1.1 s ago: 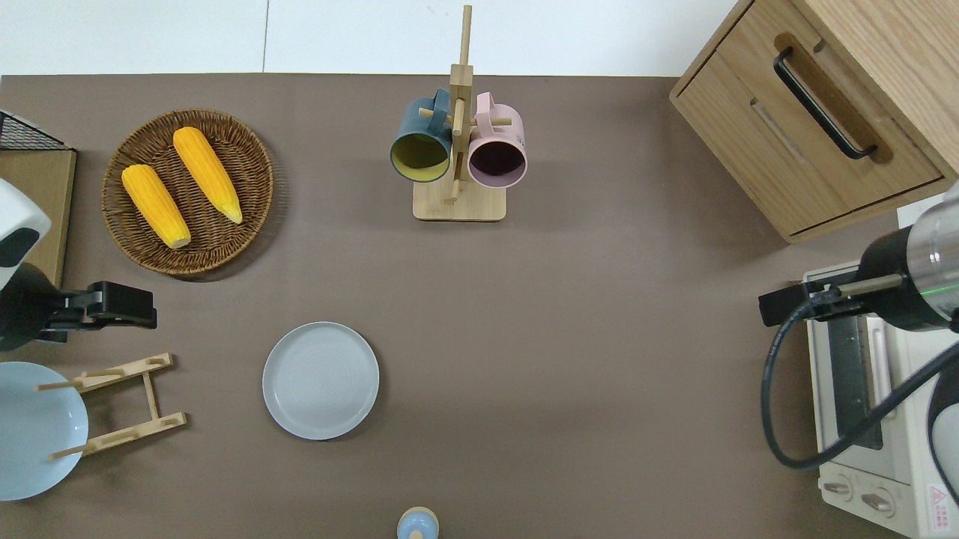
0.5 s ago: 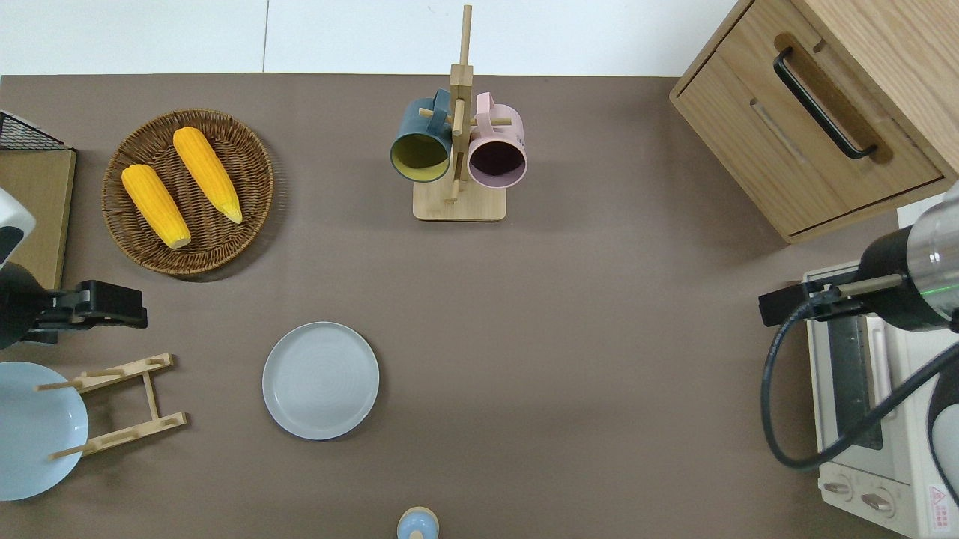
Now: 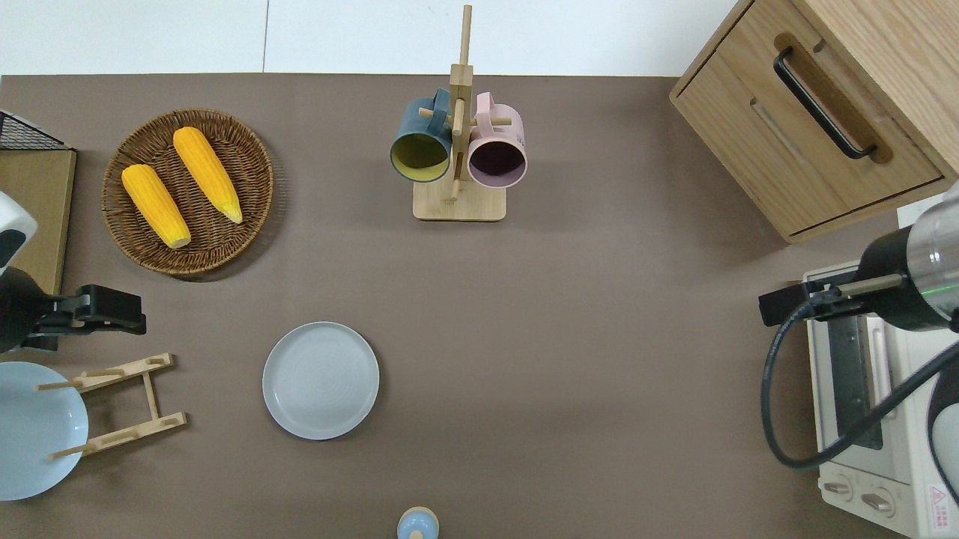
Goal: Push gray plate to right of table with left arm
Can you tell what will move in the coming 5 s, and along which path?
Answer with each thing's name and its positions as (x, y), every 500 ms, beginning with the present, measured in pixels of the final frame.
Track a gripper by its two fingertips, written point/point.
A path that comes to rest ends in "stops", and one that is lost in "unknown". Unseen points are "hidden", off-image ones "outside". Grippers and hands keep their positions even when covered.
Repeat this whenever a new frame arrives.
gray plate: (321, 380) (321, 380) (321, 380) (321, 380) (321, 380) (324, 379) (337, 373) (366, 361) (435, 345) (513, 331) (536, 331)
robot's left gripper: (141, 326)/(58, 343) (183, 356)/(111, 371) (237, 369)/(177, 386) (284, 379)/(229, 394) (294, 382)/(250, 394) (276, 388)/(272, 389) (276, 388)/(274, 388) (317, 377)/(315, 378) (398, 368)/(396, 369) (480, 361)/(478, 363) (523, 366)/(522, 367)

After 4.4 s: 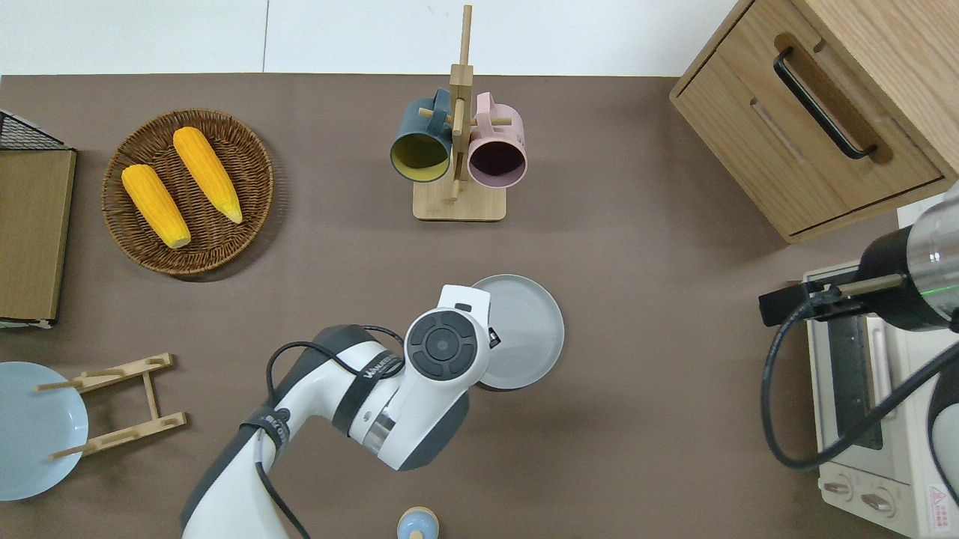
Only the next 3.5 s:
gray plate: (508, 331) (531, 331) (554, 331) (563, 331) stops
robot's left gripper: (467, 361)/(465, 362) (519, 365)/(518, 367) (526, 365)/(522, 369) (536, 352)/(502, 379) (538, 347)/(496, 379) (505, 339)/(450, 366) (393, 331)/(321, 356) (273, 341)/(187, 353)

